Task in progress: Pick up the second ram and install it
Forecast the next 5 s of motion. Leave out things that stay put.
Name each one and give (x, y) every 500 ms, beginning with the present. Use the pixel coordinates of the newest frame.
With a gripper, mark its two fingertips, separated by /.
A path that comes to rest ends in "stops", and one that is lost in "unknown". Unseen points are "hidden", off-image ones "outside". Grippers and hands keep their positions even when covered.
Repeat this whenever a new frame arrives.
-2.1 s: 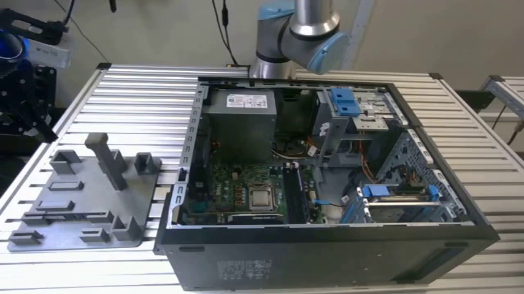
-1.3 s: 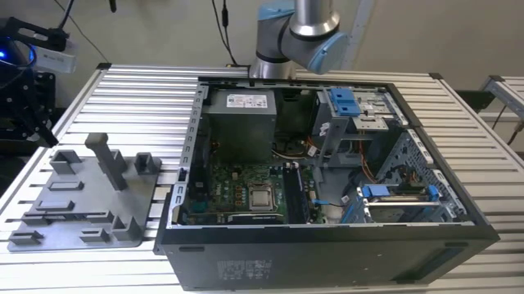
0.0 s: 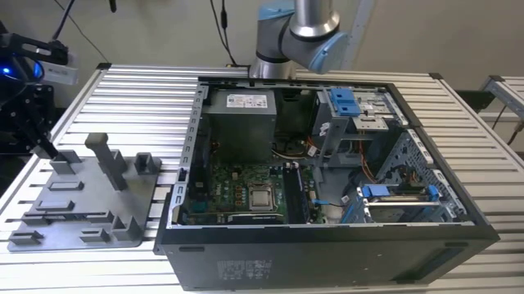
gripper: (50, 159)/(49, 160) (48, 165)/(48, 165) (48, 166)/(47, 166) (50, 162)/(45, 170) (52, 159)/(42, 173) (53, 160)/(43, 174) (52, 163)/(42, 177) (51, 166)/(42, 180) (53, 169)/(44, 183) (56, 172)/(47, 187) (58, 176)/(50, 190)

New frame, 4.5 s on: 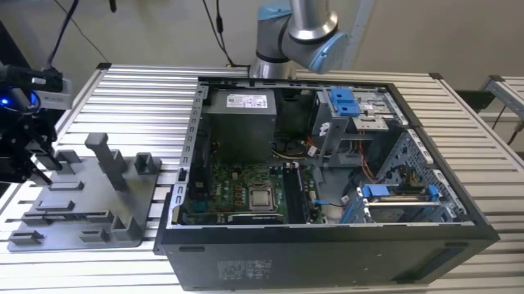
gripper: (56, 172)/(47, 187) (58, 176)/(50, 190) (60, 179)/(52, 193) (60, 180)/(52, 194) (61, 180)/(53, 194) (61, 180)/(53, 194) (62, 182)/(54, 196) (63, 182)/(55, 196) (63, 182)/(55, 196) (63, 184)/(56, 198) (65, 187)/(57, 201)

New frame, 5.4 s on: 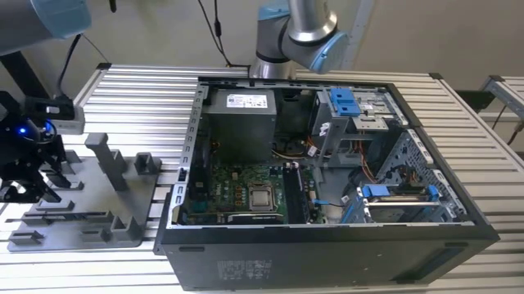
gripper: (65, 190)/(57, 204) (64, 192)/(57, 206) (65, 196)/(59, 210) (66, 199)/(60, 213) (67, 202)/(61, 216) (68, 206)/(63, 220) (70, 208)/(65, 222) (71, 210)/(67, 224) stops

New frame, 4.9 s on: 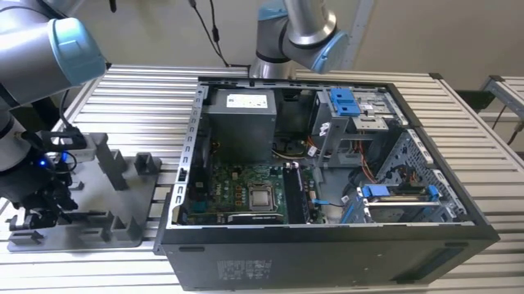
black RAM stick: (66, 216) (66, 216) (66, 215) (66, 214) (66, 214) (66, 214) (66, 213) (65, 212) (63, 210) stops
gripper: (73, 212)/(68, 225) (72, 214)/(69, 223) (71, 217)/(70, 220) (71, 218)/(70, 220) (71, 218)/(70, 220) (71, 218)/(71, 220) (71, 217)/(70, 220) (68, 215)/(68, 217) (66, 212)/(65, 214) stops

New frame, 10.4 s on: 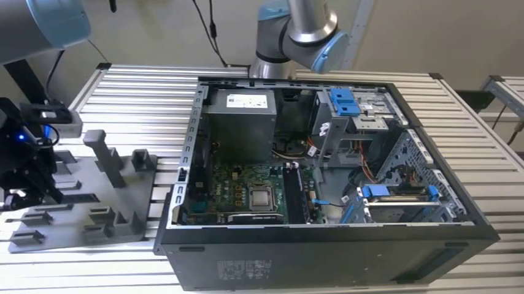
black RAM stick: (56, 199) (55, 198) (55, 198) (55, 197) (54, 197) (54, 196) (53, 195) (53, 195) (53, 194) (52, 193) (49, 190)
gripper: (57, 203)/(56, 205) (56, 202)/(55, 204) (56, 201)/(55, 203) (55, 201)/(54, 203) (55, 200)/(54, 202) (54, 200)/(53, 202) (54, 199)/(53, 201) (53, 199)/(52, 201) (52, 198)/(51, 200) (50, 195)/(49, 198) (47, 192)/(46, 194)

